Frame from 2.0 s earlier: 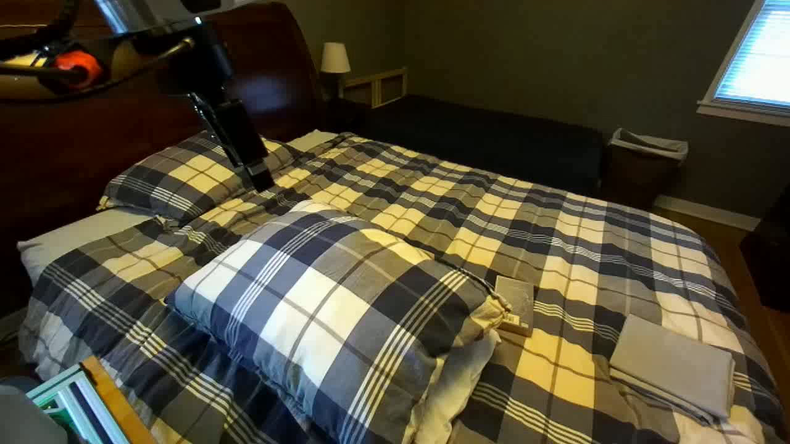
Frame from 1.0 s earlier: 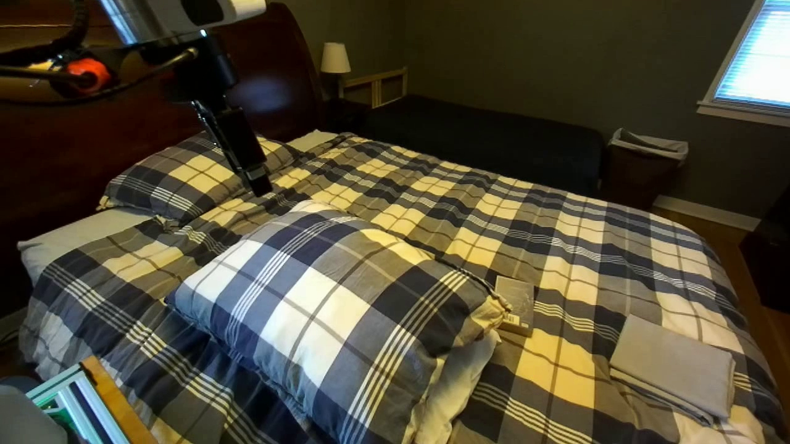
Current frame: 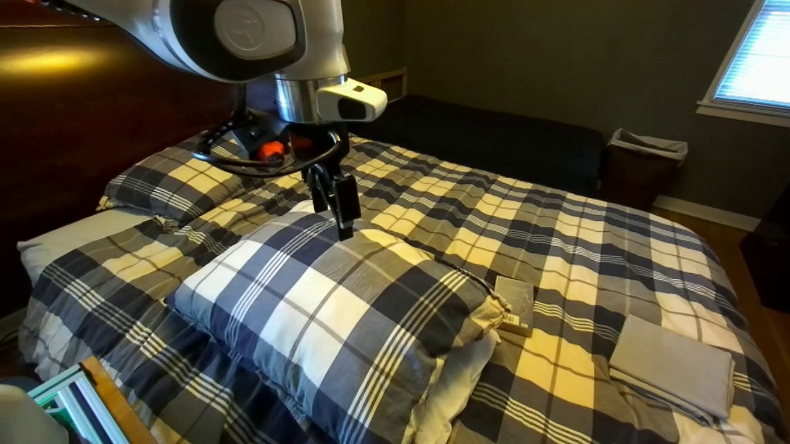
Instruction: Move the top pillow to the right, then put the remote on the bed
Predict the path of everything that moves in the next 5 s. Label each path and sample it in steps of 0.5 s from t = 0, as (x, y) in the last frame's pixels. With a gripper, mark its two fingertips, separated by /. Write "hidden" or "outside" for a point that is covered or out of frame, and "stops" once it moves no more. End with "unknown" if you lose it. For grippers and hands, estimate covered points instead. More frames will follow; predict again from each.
gripper: (347, 238)/(324, 213) (363, 248)/(344, 219) (386, 246)/(373, 220) (393, 248)/(385, 227) (393, 263)/(385, 244) (406, 258)/(397, 240) (406, 264)/(398, 246) (391, 285)/(382, 270) (389, 282)/(385, 276) (391, 271)/(391, 271) (386, 252)/(386, 252)

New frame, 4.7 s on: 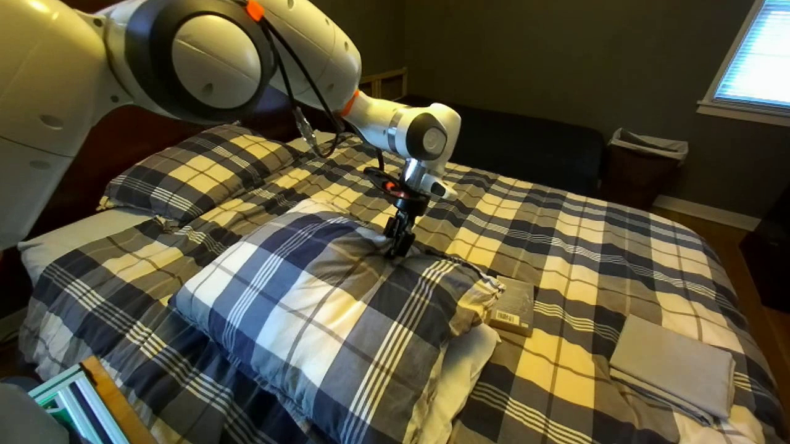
plaid pillow: (337, 317) (344, 315) (363, 310) (384, 304) (407, 301) (449, 314) (490, 326) (531, 339) (570, 354) (599, 366) (609, 372)
gripper: (389, 263)/(389, 263) (386, 242)/(386, 242) (389, 227)/(389, 227) (406, 206)/(406, 206) (417, 204)/(417, 204) (420, 213)/(420, 213) (477, 232)/(477, 232) (534, 227)/(534, 227) (594, 243)/(594, 243) (644, 261)/(644, 261) (646, 272)/(646, 272)

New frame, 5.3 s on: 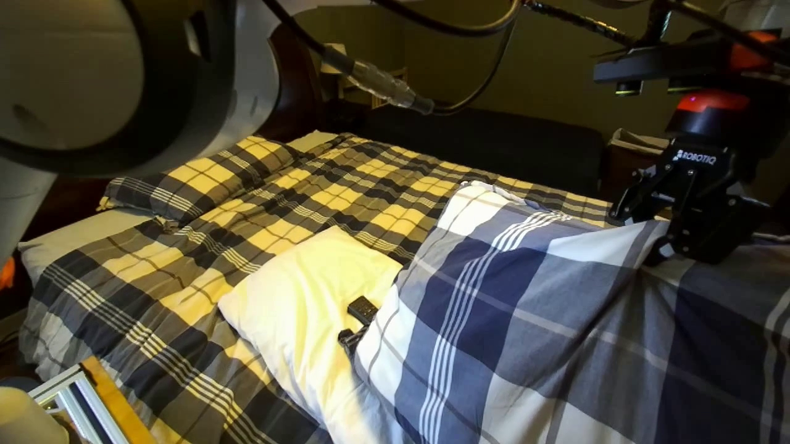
plaid pillow: (614, 375) (627, 381) (640, 386) (664, 398) (677, 409) (681, 419) (663, 419) (644, 418) (627, 417) stops
gripper: (646, 274)/(646, 274) (705, 329)/(705, 329) outside outside outside outside outside outside/(736, 310) outside/(696, 284) (689, 303)/(616, 260) (630, 285)/(573, 245)

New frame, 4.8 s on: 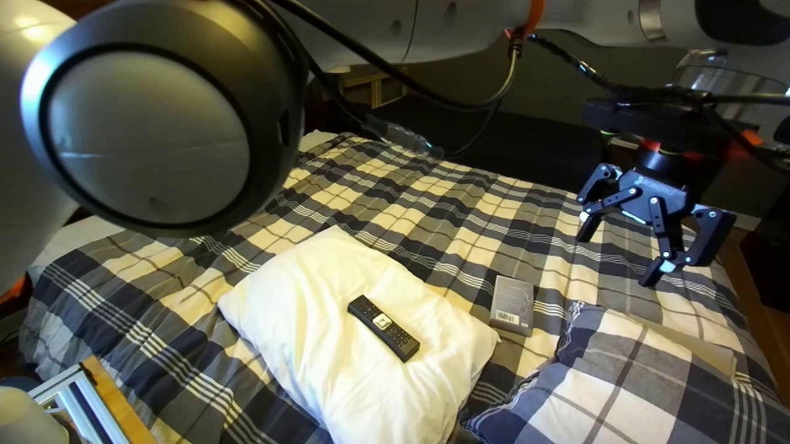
gripper: (650, 289)/(588, 248) (592, 292)/(542, 254) (547, 320)/(501, 279) (515, 337)/(470, 293) (511, 337)/(466, 294) (461, 333)/(428, 293) (417, 341)/(405, 302) (382, 346)/(382, 307) (371, 338)/(378, 303) (375, 340)/(382, 306) (379, 338)/(385, 305)

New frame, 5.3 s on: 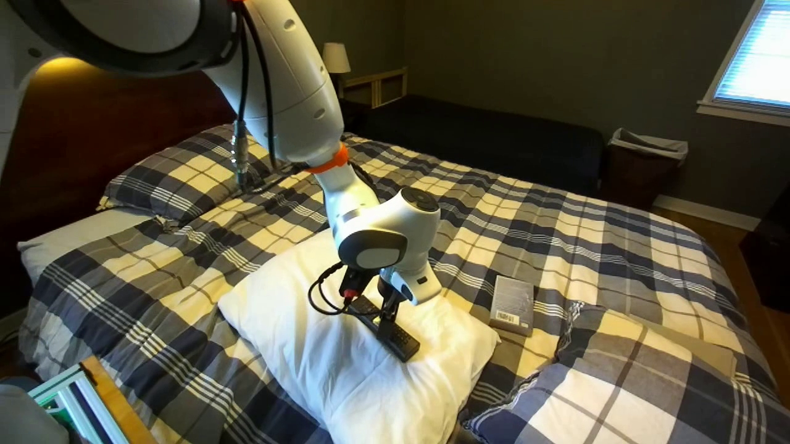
black remote control: (384, 328) (385, 326) (395, 327) (405, 328) (421, 346) (437, 378) (450, 413) (459, 443) hidden hidden hidden
gripper: (382, 338)/(388, 307) (381, 340)/(386, 314) (387, 336)/(392, 319) (399, 339)/(404, 321) (419, 359)/(425, 339) (427, 393)/(434, 369) (446, 437)/(452, 407) outside outside outside outside

